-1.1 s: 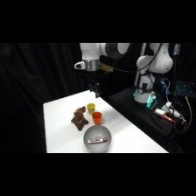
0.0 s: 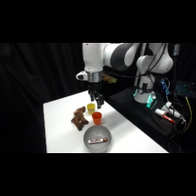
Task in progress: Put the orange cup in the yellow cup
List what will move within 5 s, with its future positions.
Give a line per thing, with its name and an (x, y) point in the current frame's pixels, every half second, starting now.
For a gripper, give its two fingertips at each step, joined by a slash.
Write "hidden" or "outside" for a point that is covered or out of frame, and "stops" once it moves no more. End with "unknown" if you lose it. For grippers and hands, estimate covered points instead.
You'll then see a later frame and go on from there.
orange cup: (97, 118) (97, 118) (97, 118) (97, 118) (97, 118) (97, 118) (95, 114) (92, 107) (89, 101) stops
black robot gripper: (92, 101)/(99, 108) (95, 107)/(101, 115) (97, 113)/(104, 121) (98, 116)/(104, 124) (99, 118)/(103, 124) (100, 120)/(101, 121) (97, 116)/(98, 117) (94, 109)/(95, 110) (91, 103)/(92, 104) (91, 102)/(92, 103) (91, 101)/(92, 103)

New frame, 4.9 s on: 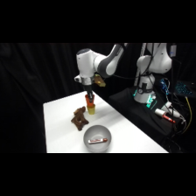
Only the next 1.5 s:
orange cup: (90, 100) (91, 102) (91, 108) (91, 108)
black robot gripper: (91, 101)/(92, 102) (92, 103)/(93, 104) (91, 101)/(93, 105) (89, 97)/(91, 103)

